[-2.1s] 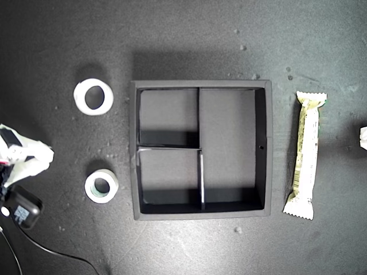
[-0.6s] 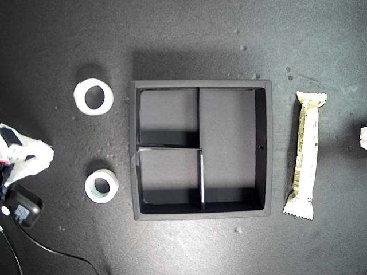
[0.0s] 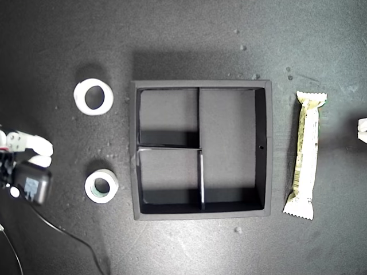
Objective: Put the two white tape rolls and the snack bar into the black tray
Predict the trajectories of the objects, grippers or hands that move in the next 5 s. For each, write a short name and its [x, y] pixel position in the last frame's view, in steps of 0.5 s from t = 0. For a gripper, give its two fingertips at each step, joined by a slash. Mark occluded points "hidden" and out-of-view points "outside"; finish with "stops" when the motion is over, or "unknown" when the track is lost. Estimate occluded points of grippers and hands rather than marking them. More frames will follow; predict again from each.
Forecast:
white tape roll: [93, 97] [93, 97] [93, 97] [93, 97] [93, 97] [93, 97] [89, 96] [85, 99] [76, 97] [90, 96] [142, 106]
yellow-green wrapped snack bar: [306, 155] [306, 155] [306, 155] [306, 155] [306, 155] [306, 155] [306, 155] [306, 155] [305, 155] [309, 163] [303, 183]
left gripper: [52, 150]/[50, 161] [77, 176]/[74, 188] [81, 141]/[75, 162] [85, 110]/[75, 140] [91, 98]/[77, 129] [99, 91]/[83, 120] [92, 97]/[80, 121] [89, 104]/[81, 123] [78, 103]/[74, 118] [93, 101]/[89, 116] [146, 110]/[140, 125]
right gripper: [358, 125]/[358, 135] [346, 138]/[346, 148] [348, 154]/[350, 164] [343, 171]/[346, 180] [315, 188]/[321, 191] [321, 191]/[329, 193] [327, 179]/[335, 183] [319, 171]/[333, 177] [296, 160]/[321, 168] [286, 166]/[315, 172] [285, 190]/[311, 194]

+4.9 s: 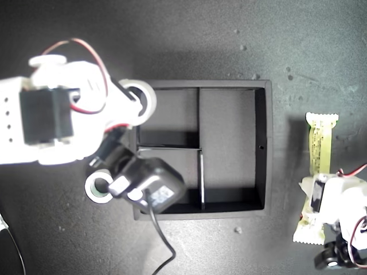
white tape roll: [134, 103] [174, 118] [172, 116] stops
white tape roll: [102, 186] [102, 186] [102, 186] [102, 186] [102, 186] [102, 186] [102, 186] [94, 179] [97, 181] [173, 180] [177, 185]
yellow-green wrapped snack bar: [317, 178] [249, 202] [236, 179] [233, 171] [230, 163] [227, 156] stops
left gripper: [138, 107]/[132, 121] [178, 123]/[173, 137] [186, 101]/[175, 135] [159, 130]/[146, 162] [132, 159]/[117, 188] [106, 187]/[88, 215] [106, 187]/[88, 212] [94, 181]/[92, 197] [97, 183]/[92, 200] [175, 183]/[171, 199] [179, 187]/[173, 203]
right gripper: [299, 184]/[324, 188] [229, 216]/[258, 217] [216, 206]/[250, 209] [263, 184]/[286, 189] [311, 161]/[323, 169] [359, 138]/[359, 149] [356, 139]/[357, 150] [347, 128]/[347, 139] [360, 124]/[360, 135] [360, 132]/[361, 144] [359, 130]/[362, 144]

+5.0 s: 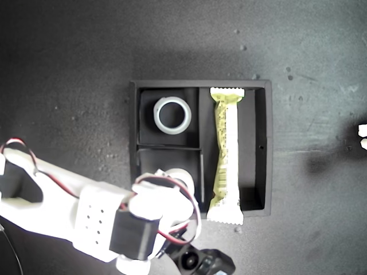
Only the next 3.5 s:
white tape roll: [177, 185] [169, 186] [162, 186] stops
left gripper: [179, 187]/[173, 203] [181, 178]/[168, 204] [166, 170]/[152, 203] [55, 152]/[49, 170] [51, 146]/[48, 159] [53, 147]/[51, 158] [53, 143]/[51, 155] [54, 143]/[50, 154]

